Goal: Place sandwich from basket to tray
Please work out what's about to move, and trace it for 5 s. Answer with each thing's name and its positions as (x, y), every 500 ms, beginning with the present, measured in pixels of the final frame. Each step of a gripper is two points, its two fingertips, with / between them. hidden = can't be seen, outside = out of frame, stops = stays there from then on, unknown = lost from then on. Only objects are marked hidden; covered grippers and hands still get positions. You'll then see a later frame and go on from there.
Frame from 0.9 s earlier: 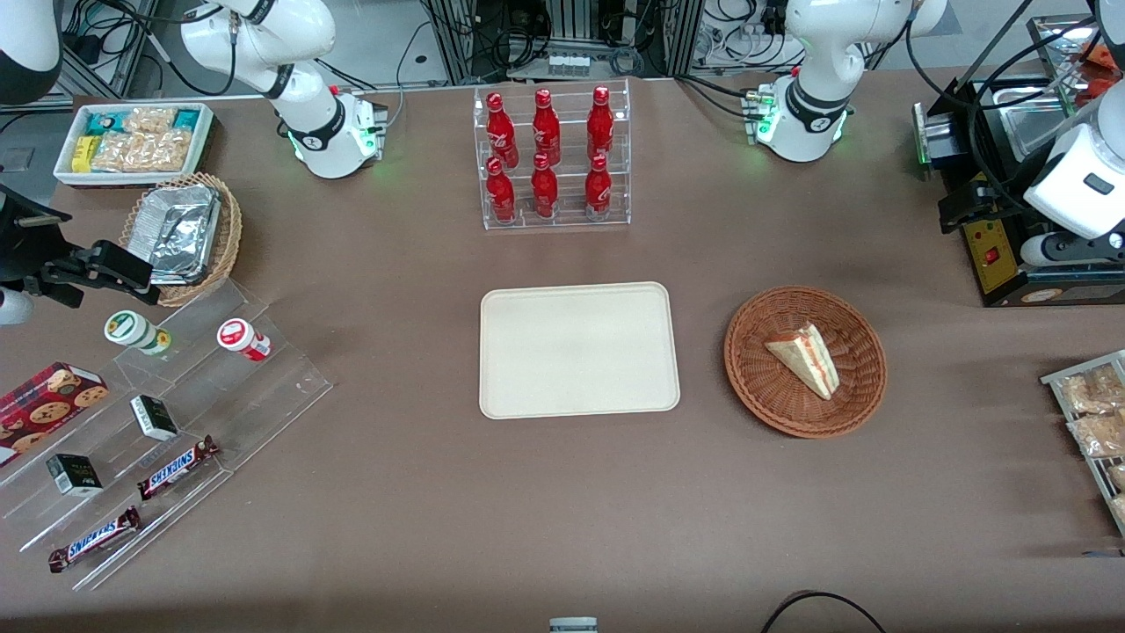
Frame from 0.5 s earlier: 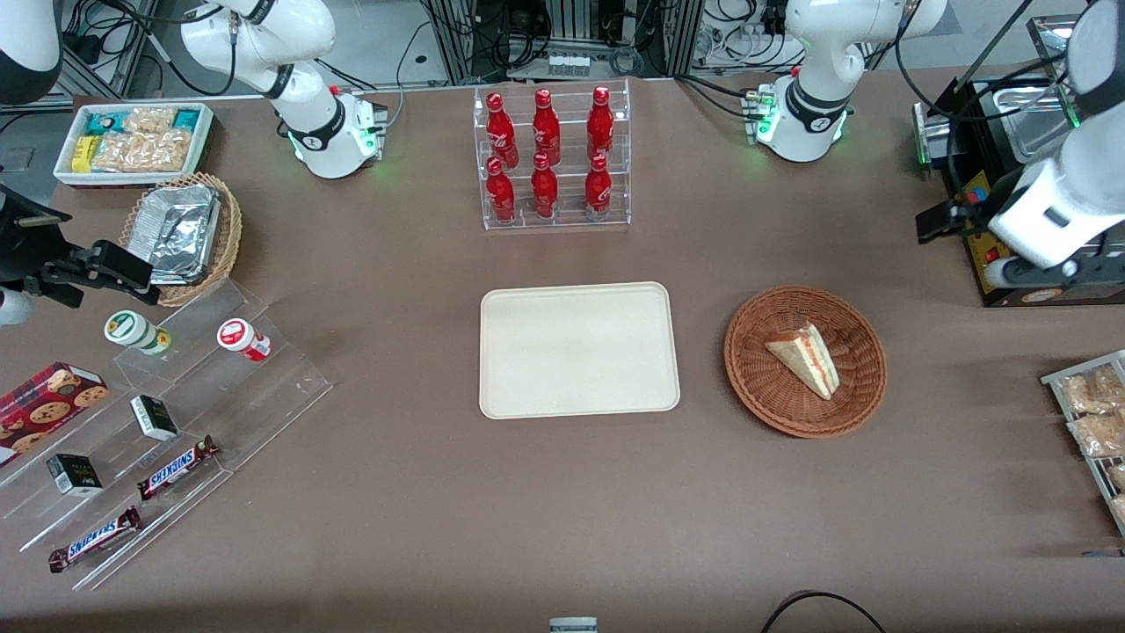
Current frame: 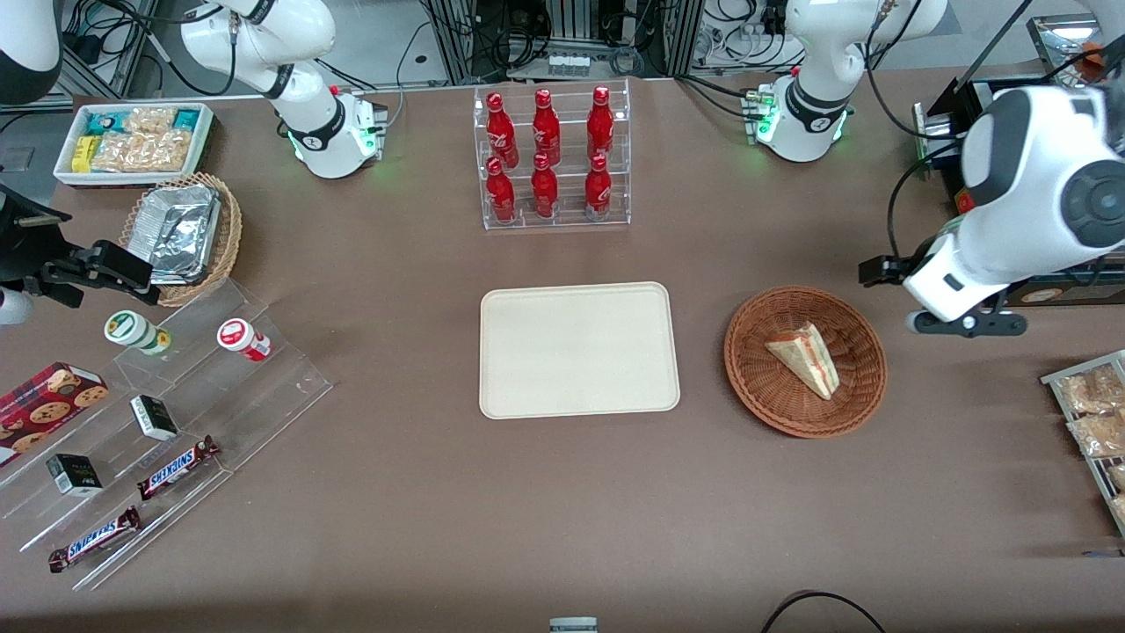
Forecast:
triangular sandwich: (805, 359) (805, 359) (805, 359) (805, 359) (805, 359) (801, 359) (759, 358) (718, 357) (676, 357) (638, 354) (600, 352)
gripper: (868, 281)/(930, 282) (835, 309)/(890, 310) (818, 326)/(866, 311) (798, 352)/(827, 316) (794, 358)/(818, 320) (790, 361)/(809, 330) (805, 341)/(811, 334) (755, 312)/(762, 309) (669, 324)/(677, 322) (603, 323)/(611, 321) (571, 330)/(578, 328)

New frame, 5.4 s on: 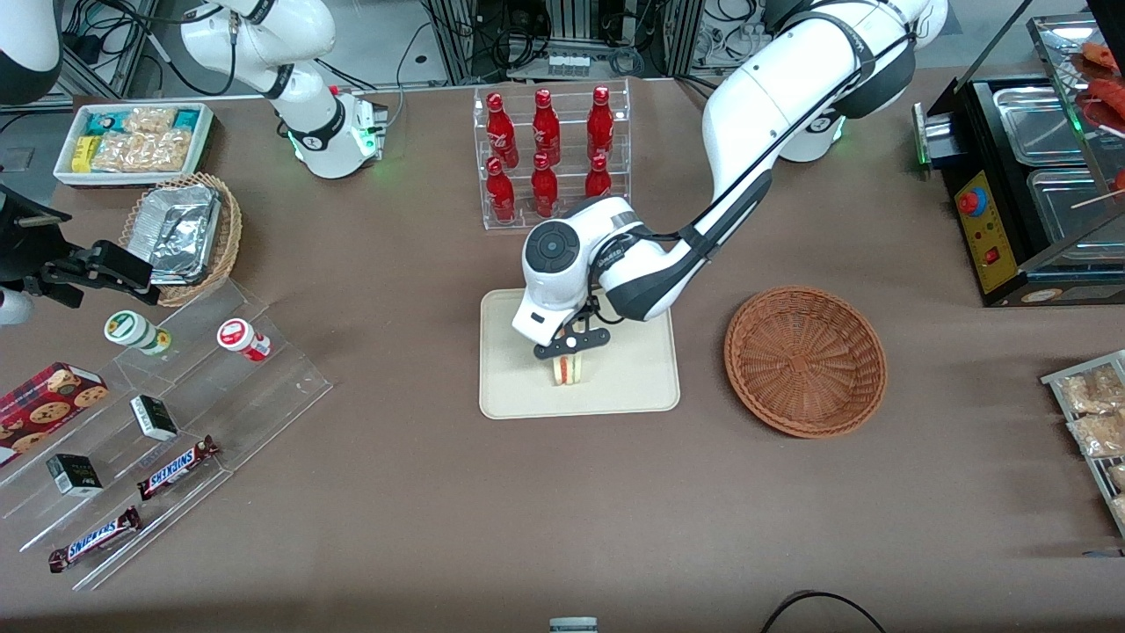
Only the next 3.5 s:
gripper: (560, 327)/(567, 325) (572, 322)/(579, 320) (562, 326)/(589, 318) (570, 328)/(620, 313) (635, 331)/(690, 311) (700, 344)/(756, 325) (763, 295)/(826, 287) (873, 231)/(943, 234)

